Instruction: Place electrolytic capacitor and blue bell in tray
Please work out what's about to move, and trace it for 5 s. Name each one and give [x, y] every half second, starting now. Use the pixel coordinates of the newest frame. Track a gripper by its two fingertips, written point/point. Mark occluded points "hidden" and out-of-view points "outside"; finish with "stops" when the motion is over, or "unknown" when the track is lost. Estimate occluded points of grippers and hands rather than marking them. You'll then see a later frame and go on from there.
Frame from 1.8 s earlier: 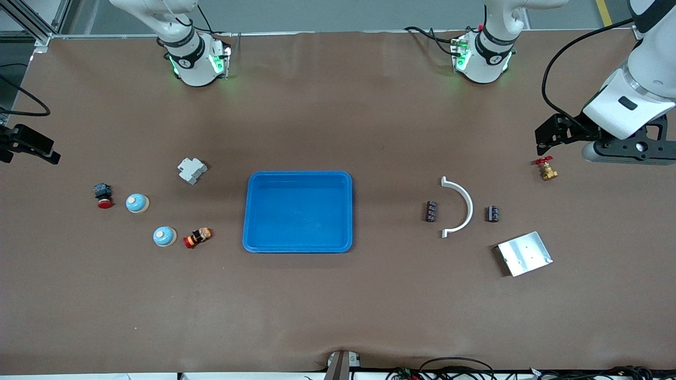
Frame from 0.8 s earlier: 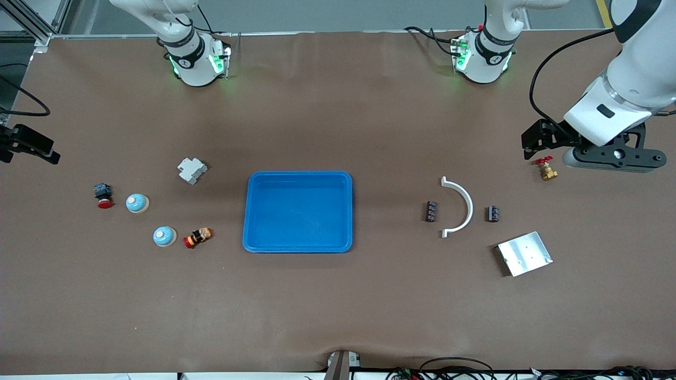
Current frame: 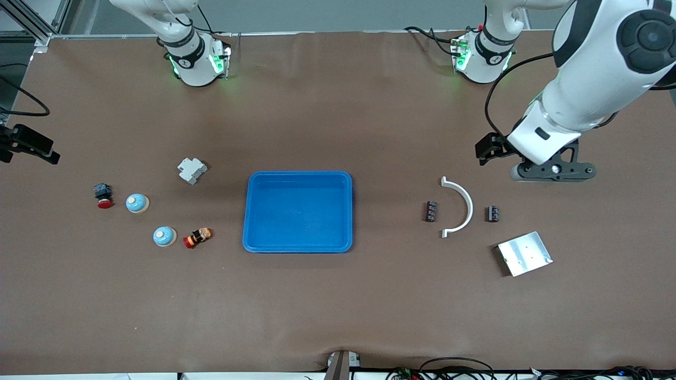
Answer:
robot's left gripper: [482, 162]/[522, 163] [442, 174]/[479, 174] [425, 187]/[460, 187] [423, 195]/[455, 194] [418, 206]/[448, 206] [414, 209]/[443, 210] [416, 212]/[444, 214] [415, 211]/[443, 212] [421, 213]/[437, 213] [425, 218]/[434, 216] [425, 228]/[433, 224]
robot's right gripper: [13, 159]/[56, 160] [12, 159]/[55, 160] [23, 173]/[62, 176] [83, 220]/[116, 221] [120, 236]/[150, 233] [131, 244]/[160, 236] [145, 241]/[173, 234] [149, 240]/[176, 234] [151, 239]/[178, 233] [154, 238]/[172, 234] [157, 234]/[176, 230]

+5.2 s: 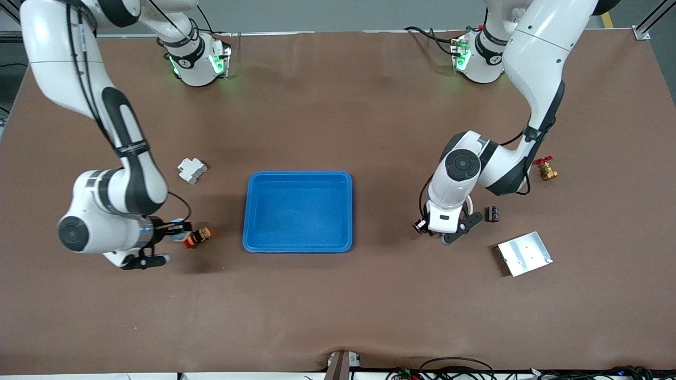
blue bell: [179, 231] [250, 214] [265, 206] stops
black electrolytic capacitor: hidden [415, 226] [398, 226] [371, 241] [341, 243] [326, 239] stops
robot's left gripper: [424, 231]/[431, 226] [413, 231]/[419, 224] [394, 228]/[398, 219] [368, 244]/[368, 234] [340, 251]/[339, 241] [324, 246]/[325, 237] [322, 246]/[325, 238] [325, 245]/[327, 238] [326, 245]/[327, 237] [327, 246]/[329, 232] [331, 250]/[333, 224]
robot's right gripper: [171, 230]/[190, 228] [243, 212]/[262, 212] [255, 205]/[273, 205] [250, 201]/[277, 203] [208, 212]/[235, 216] [133, 218]/[162, 221] [114, 213]/[142, 215] [118, 207]/[145, 208] [127, 206]/[152, 206] [129, 207]/[152, 206] [137, 204]/[154, 204]

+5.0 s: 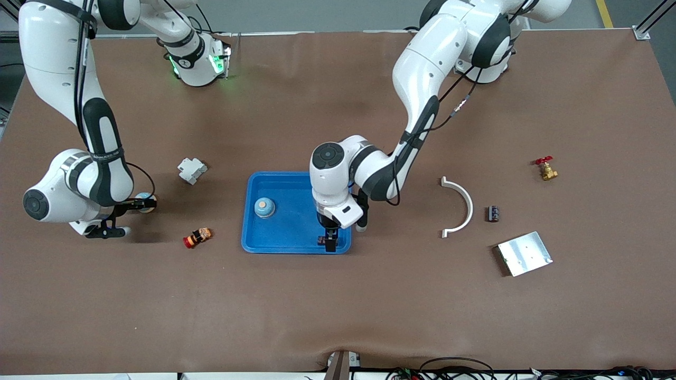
blue bell: [145, 202] [155, 210] [211, 218] [259, 224] [263, 228] stops
robot's left gripper: [331, 250]/[333, 225] [343, 256]/[352, 230] [361, 244]/[379, 222] [374, 230]/[400, 215] [397, 229]/[427, 225] [431, 221]/[462, 224] [462, 216]/[493, 221] [478, 210]/[507, 216] [482, 209]/[511, 214] [479, 211]/[506, 215] [487, 215]/[497, 216]
robot's right gripper: [137, 204]/[154, 204] [140, 210]/[158, 208] [206, 223]/[225, 224] [250, 223]/[269, 227] [253, 228]/[272, 232] [248, 228]/[272, 233] [213, 241]/[241, 248] [99, 223]/[132, 231] [20, 172]/[62, 175] [31, 170]/[75, 171] [24, 170]/[69, 170]

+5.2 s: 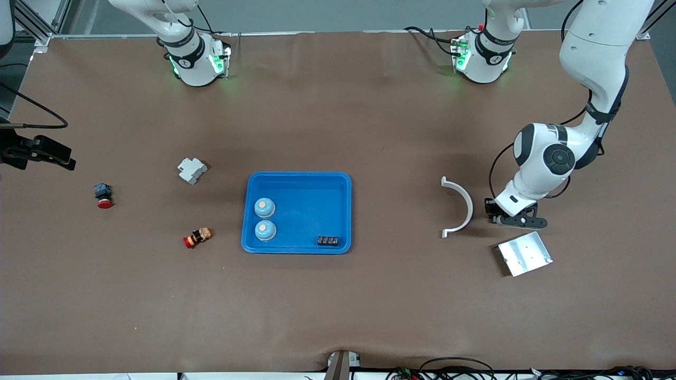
black electrolytic capacitor: [492, 213] [496, 215] [487, 212] [453, 208] [414, 204] [374, 200] [354, 194] [337, 188] stops
robot's left gripper: [491, 216]/[501, 217] [496, 220]/[506, 219] [487, 219]/[496, 214] [443, 210]/[448, 202] [404, 208]/[407, 198] [370, 206]/[370, 196] [346, 200]/[346, 191] [332, 195]/[332, 186] [330, 192]/[330, 183] [333, 194]/[333, 185] [334, 201]/[334, 183]
robot's right gripper: [28, 165]/[72, 166] [29, 159]/[72, 160] [28, 159]/[71, 160] [27, 159]/[71, 160] [28, 159]/[71, 160] [29, 160]/[72, 160] [26, 163]/[69, 164] [7, 159]/[51, 161] [6, 156]/[48, 159] stops

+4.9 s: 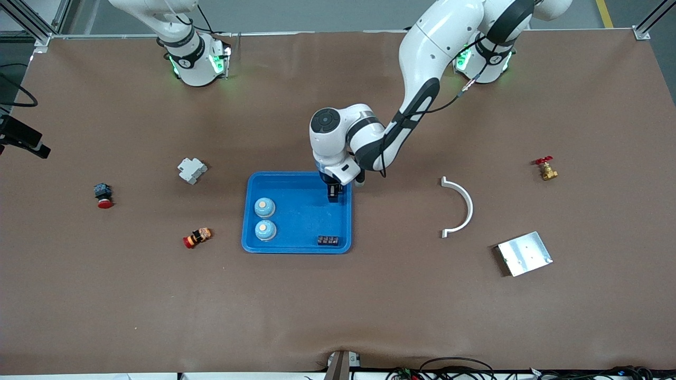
robot's left gripper: [334, 200]/[334, 184] [334, 209]/[333, 185] [344, 222]/[345, 196] [355, 230]/[360, 203] [372, 238]/[384, 211] [385, 245]/[404, 221] [425, 253]/[451, 234] [462, 253]/[495, 244] [498, 252]/[534, 246] [515, 248]/[552, 243] [522, 249]/[560, 246]

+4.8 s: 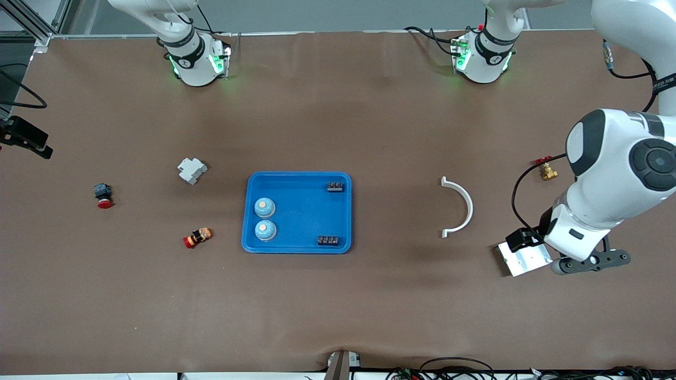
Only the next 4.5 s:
robot's left gripper: [514, 250]/[550, 244] [543, 240]/[584, 241] [552, 214]/[596, 218] [556, 196]/[603, 201] [566, 174]/[613, 177] [555, 161]/[601, 165] [558, 161]/[604, 165] [559, 162]/[605, 165] [560, 161]/[606, 165] [563, 158]/[610, 162]

